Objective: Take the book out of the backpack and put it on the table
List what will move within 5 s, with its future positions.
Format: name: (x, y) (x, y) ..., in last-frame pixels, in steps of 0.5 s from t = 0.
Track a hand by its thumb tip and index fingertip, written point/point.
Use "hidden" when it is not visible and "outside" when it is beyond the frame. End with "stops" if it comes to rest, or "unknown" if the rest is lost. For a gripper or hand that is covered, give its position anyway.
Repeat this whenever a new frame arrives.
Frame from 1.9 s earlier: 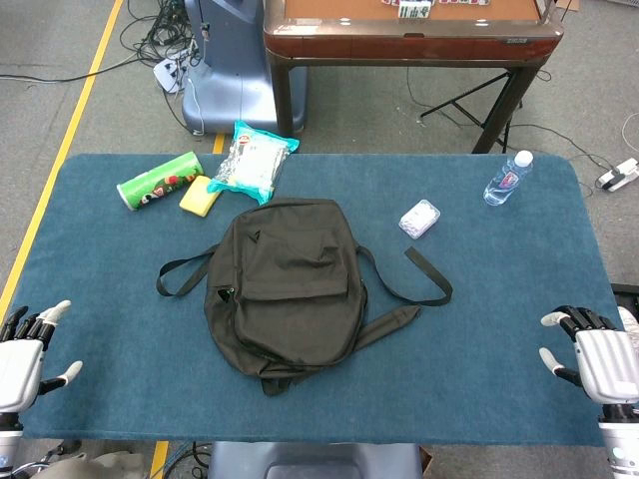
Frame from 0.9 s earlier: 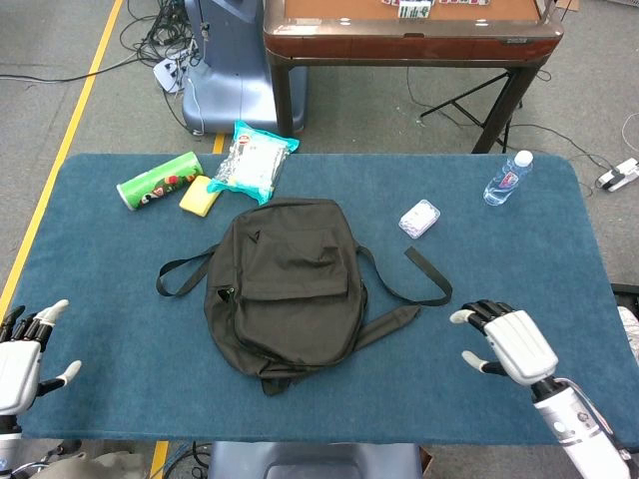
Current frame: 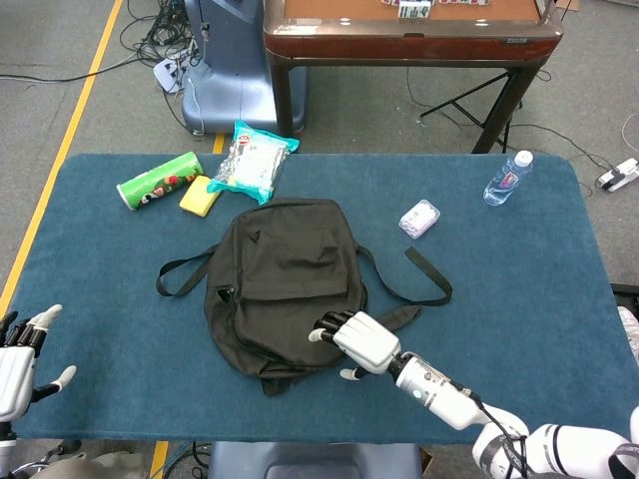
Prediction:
left robot hand: (74, 367)/(61, 306) (70, 368)/(56, 307) (70, 367)/(56, 306) (71, 368)/(57, 307) (69, 365)/(55, 305) (106, 340)/(104, 283) (208, 342)/(224, 306) (234, 335)/(251, 301) (251, 348)/(270, 318) (280, 340)/(302, 313) (274, 327)/(297, 301)
right robot hand: (341, 373)/(310, 338) (321, 365)/(291, 330) (313, 341)/(286, 306) (316, 326)/(292, 294) (310, 324)/(299, 311) (319, 280)/(313, 269) (297, 235)/(291, 214) (299, 234)/(293, 213) (303, 239)/(299, 219) (306, 245)/(302, 224) (310, 246)/(305, 225)

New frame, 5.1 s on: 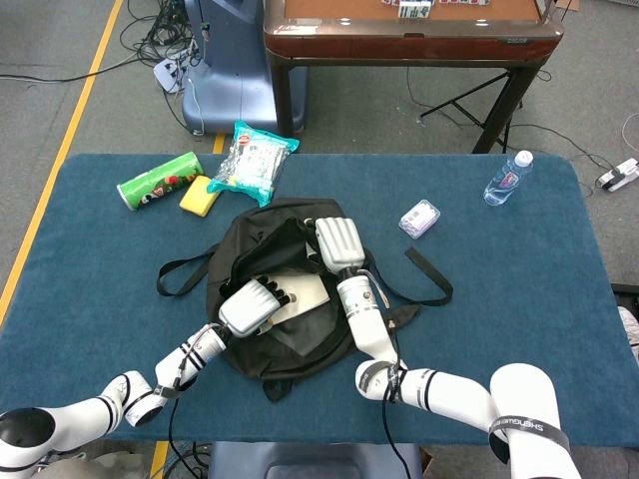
white book with yellow spine: (287, 285) (287, 285) (290, 284) (294, 282) (292, 279) (258, 280) (204, 242) (165, 222) (188, 249) (195, 271) (197, 284)
left robot hand: (272, 324)/(295, 298) (268, 328)/(292, 303) (274, 321)/(295, 292) (280, 302)/(292, 283) (278, 297)/(282, 280) (219, 279)/(222, 267) (156, 246)/(157, 238) (124, 217)/(122, 207) (159, 245)/(161, 235) (170, 325)/(184, 274) (125, 300)/(118, 242)
right robot hand: (310, 246)/(306, 225) (310, 246)/(306, 226) (318, 251)/(316, 232) (321, 249)/(321, 229) (329, 242)/(329, 222) (328, 248)/(327, 229) (324, 266)/(321, 249) (319, 309)/(312, 294) (343, 342)/(313, 287) (375, 311)/(356, 254) (404, 281)/(394, 246)

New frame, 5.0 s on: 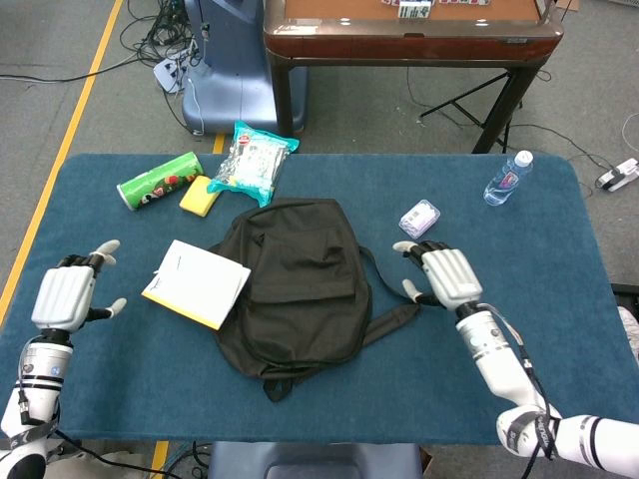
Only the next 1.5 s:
left robot hand: (125, 300)/(118, 242) (64, 317)/(47, 266) (69, 331)/(56, 280) (73, 341)/(64, 290)
right robot hand: (404, 281)/(394, 246) (470, 292)/(464, 270) (485, 307)/(478, 285) (496, 318)/(489, 296)

